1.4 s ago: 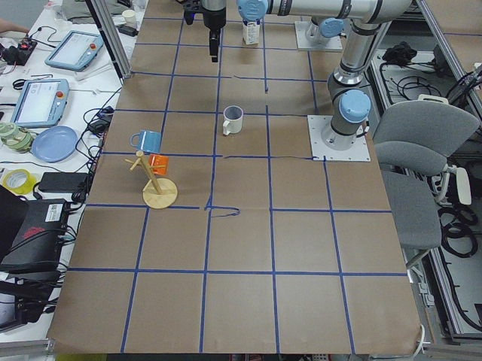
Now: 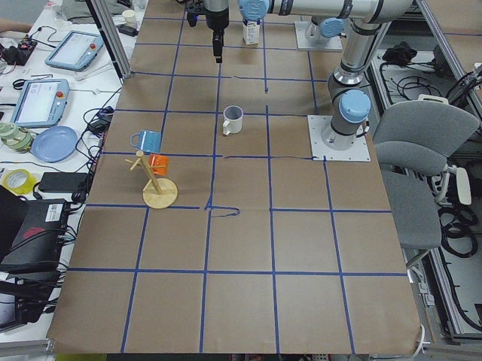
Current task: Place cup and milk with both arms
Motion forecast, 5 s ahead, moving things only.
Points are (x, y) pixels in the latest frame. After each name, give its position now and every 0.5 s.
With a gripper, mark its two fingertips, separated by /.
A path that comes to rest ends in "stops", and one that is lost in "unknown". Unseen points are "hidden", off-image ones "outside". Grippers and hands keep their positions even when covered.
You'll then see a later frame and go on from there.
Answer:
white mug: (233, 120) (233, 120) (233, 120) (233, 120) (233, 120) (233, 120) (233, 120) (233, 120) (233, 120) (223, 111) (212, 101)
milk carton: (251, 26) (251, 26) (251, 26) (251, 26) hidden hidden hidden (251, 26) (251, 26) (240, 20) (227, 13)
left gripper: (219, 63)/(218, 58) (220, 64)/(219, 59) (220, 65)/(220, 60) (222, 75)/(221, 69) (224, 94)/(223, 88) (228, 109)/(227, 103) (234, 121)/(233, 114) (240, 132)/(238, 125) (240, 132)/(238, 126) (229, 119)/(227, 114) (217, 106)/(216, 101)

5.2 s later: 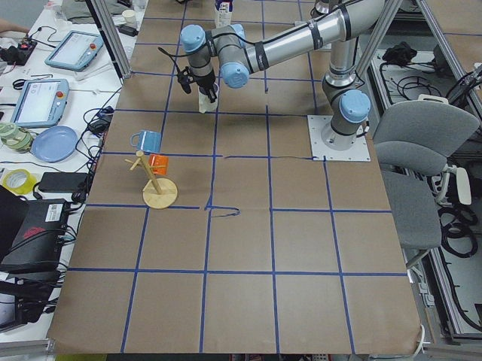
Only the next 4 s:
white mug: (209, 99) (207, 89) (206, 80) (205, 71) stops
milk carton: (224, 11) hidden hidden hidden hidden (207, 48) stops
left gripper: (213, 102)/(212, 97) (212, 92)/(211, 88) (210, 83)/(209, 79) (209, 74)/(208, 70) (206, 74)/(205, 69) (202, 74)/(202, 68) (198, 71)/(198, 66) (198, 69)/(198, 64) (203, 68)/(203, 62)

